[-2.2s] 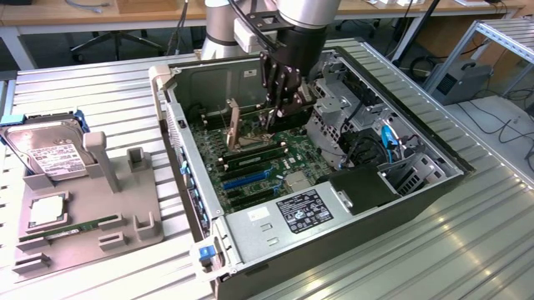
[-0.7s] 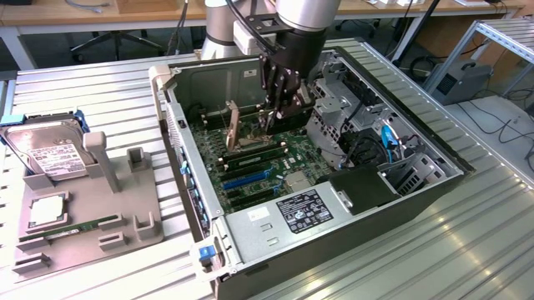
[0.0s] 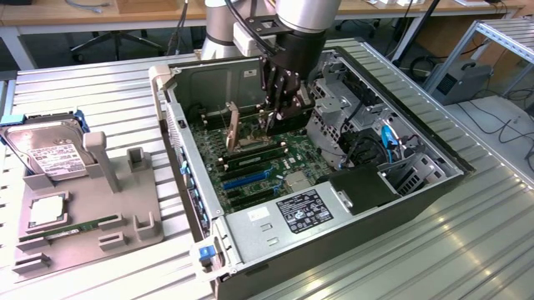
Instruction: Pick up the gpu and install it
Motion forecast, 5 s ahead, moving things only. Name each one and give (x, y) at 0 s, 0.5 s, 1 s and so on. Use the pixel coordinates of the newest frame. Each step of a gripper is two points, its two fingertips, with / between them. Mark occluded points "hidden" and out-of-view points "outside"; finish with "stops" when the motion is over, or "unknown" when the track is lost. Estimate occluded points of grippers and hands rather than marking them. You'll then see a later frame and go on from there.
graphics card with metal bracket: (270, 125) (270, 130) (269, 132) (269, 133) (269, 133) (268, 134) stops
gripper: (271, 118)/(276, 124) (271, 118)/(275, 125) (270, 125)/(275, 132) (270, 126)/(275, 133) stops

